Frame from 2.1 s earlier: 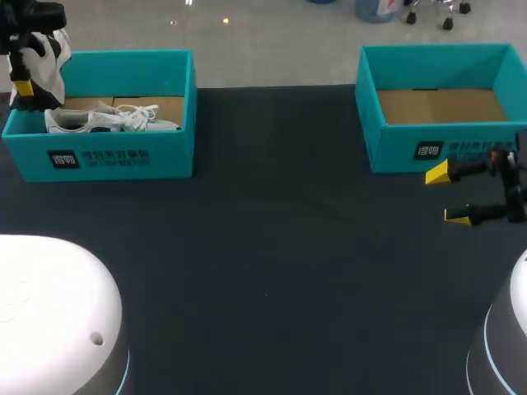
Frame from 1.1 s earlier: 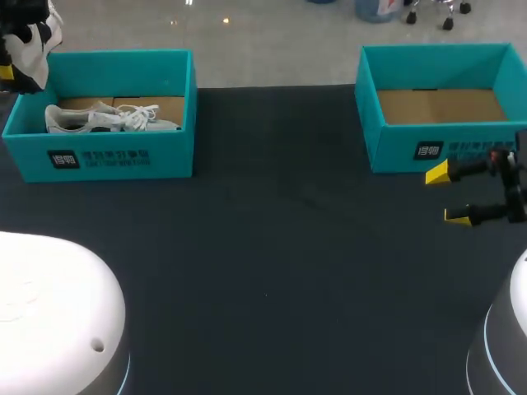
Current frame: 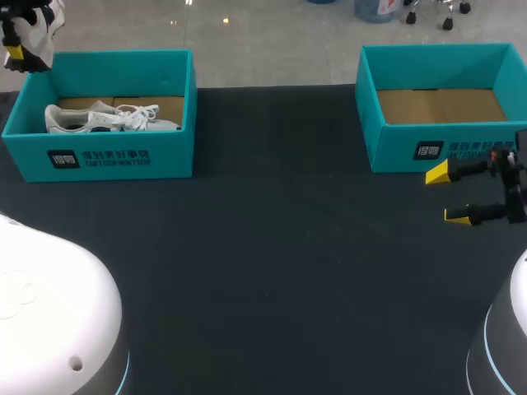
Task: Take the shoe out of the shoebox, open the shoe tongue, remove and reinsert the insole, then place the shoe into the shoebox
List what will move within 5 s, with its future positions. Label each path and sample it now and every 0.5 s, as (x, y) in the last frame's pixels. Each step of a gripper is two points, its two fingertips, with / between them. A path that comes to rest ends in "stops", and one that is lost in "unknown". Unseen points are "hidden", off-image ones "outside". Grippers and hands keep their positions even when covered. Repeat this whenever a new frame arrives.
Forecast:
white sneaker with black logo: (34, 29) (37, 28) (54, 22) (64, 31) (74, 39) (78, 52) (78, 53) (83, 56) (89, 58) (97, 64) (103, 74)
left gripper: (18, 60)/(24, 49) (18, 58)/(25, 48) (7, 51)/(18, 42) (6, 54)/(17, 46) (5, 56)/(17, 51) (4, 59)/(16, 53) (3, 59)/(16, 53) (10, 60)/(22, 54) (18, 60)/(30, 56) (28, 64)/(39, 60) (35, 75)/(47, 71)

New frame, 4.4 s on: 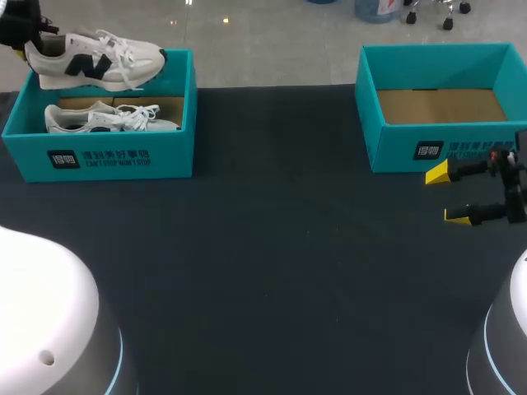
white sneaker with black logo: (95, 62) (101, 72) (108, 81) (112, 87) (117, 92) (120, 97) stops
left gripper: (26, 62)/(38, 58) (33, 73)/(45, 69) (42, 82)/(54, 78) (42, 82)/(63, 81) (42, 82)/(73, 84) (40, 81)/(78, 86) (30, 81)/(71, 85) (21, 80)/(64, 84) (18, 86)/(61, 90) (25, 102)/(63, 106) (32, 117)/(66, 121)

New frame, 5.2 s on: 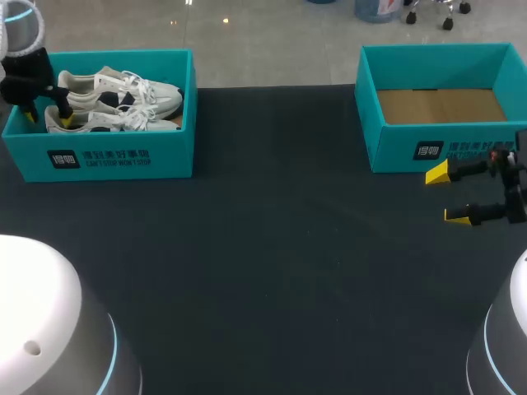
white sneaker with black logo: (113, 129) (113, 129) (112, 128) (107, 114) (98, 87) (88, 65) (86, 62) (89, 61) (106, 66) (128, 77) (132, 83)
left gripper: (35, 123)/(67, 128) (46, 135)/(63, 133) (44, 133)/(55, 130) (36, 118)/(47, 115) (23, 90)/(34, 86) (10, 69)/(21, 64) (7, 65)/(20, 60) (10, 65)/(22, 60) (24, 68)/(36, 63) (42, 74)/(54, 71) (44, 80)/(57, 76)

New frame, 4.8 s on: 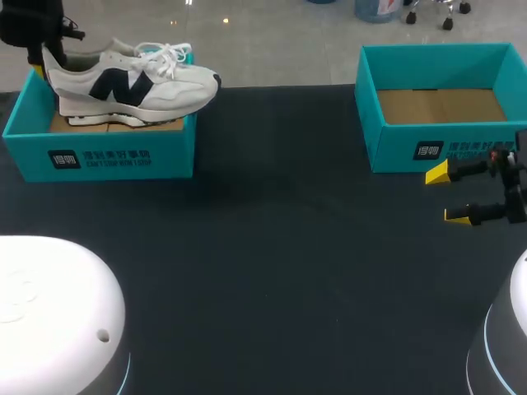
white sneaker with black logo: (133, 82) (132, 85) (154, 90) (178, 101) (207, 120) (235, 139) (243, 145) (252, 151) (253, 158) (257, 170) (265, 197)
left gripper: (44, 80)/(58, 76) (44, 81)/(57, 77) (65, 89)/(77, 85) (89, 100)/(101, 96) (117, 116)/(131, 112) (146, 132)/(160, 129) (153, 143)/(167, 139) (160, 153)/(175, 148) (159, 159)/(174, 154) (165, 171)/(180, 166) (177, 198)/(192, 194)

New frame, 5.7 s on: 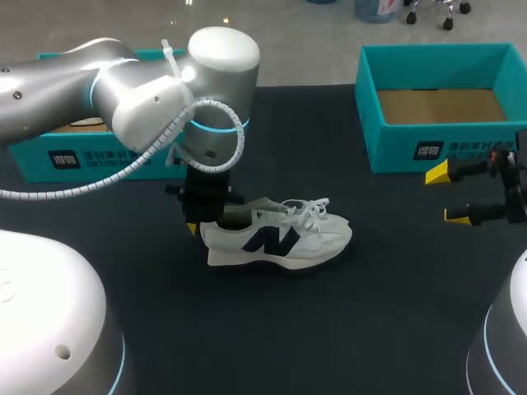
left gripper: (195, 236)/(210, 233) (196, 241)/(212, 239) (192, 240)/(226, 239) (170, 236)/(219, 224) (156, 231)/(200, 208) (151, 220)/(185, 184) (157, 221)/(178, 179) (164, 235)/(173, 196) (171, 248)/(175, 210) (177, 254)/(179, 216) (192, 255)/(191, 218)

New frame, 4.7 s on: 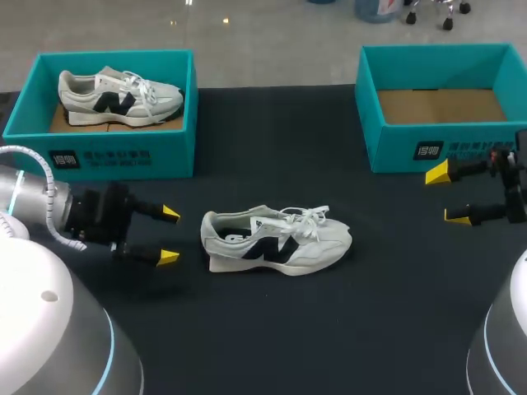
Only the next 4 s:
left gripper: (179, 255)/(180, 217) (200, 254)/(198, 218) (211, 256)/(209, 220) (218, 257)/(216, 222) (226, 259)/(223, 225) stops
right gripper: (426, 180)/(445, 217) (426, 180)/(445, 217) (426, 180)/(445, 217) (426, 180)/(445, 217) (426, 180)/(445, 217) (421, 177)/(442, 213) (414, 172)/(439, 207) (368, 170)/(405, 198) (332, 173)/(382, 194)

